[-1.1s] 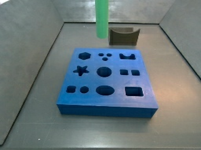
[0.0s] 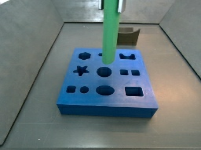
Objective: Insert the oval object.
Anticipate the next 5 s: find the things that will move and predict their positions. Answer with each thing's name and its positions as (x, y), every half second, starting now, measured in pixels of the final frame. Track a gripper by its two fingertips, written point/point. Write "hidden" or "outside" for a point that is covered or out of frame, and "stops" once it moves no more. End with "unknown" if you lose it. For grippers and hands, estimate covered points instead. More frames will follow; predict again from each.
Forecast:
green oval peg: (110, 31) (107, 34) (107, 35) (106, 42) (105, 54) (105, 61) (106, 64) (109, 65) (103, 65) (107, 66) (110, 66)
gripper: (120, 11)/(102, 8) (116, 16)/(99, 10) (112, 19)/(100, 11) (106, 29)/(101, 19) (100, 46)/(103, 34) (98, 54)/(104, 42) (101, 58)/(107, 46) (106, 57)/(110, 46) (95, 58)/(100, 46) (103, 58)/(107, 46) (107, 68)/(109, 56)

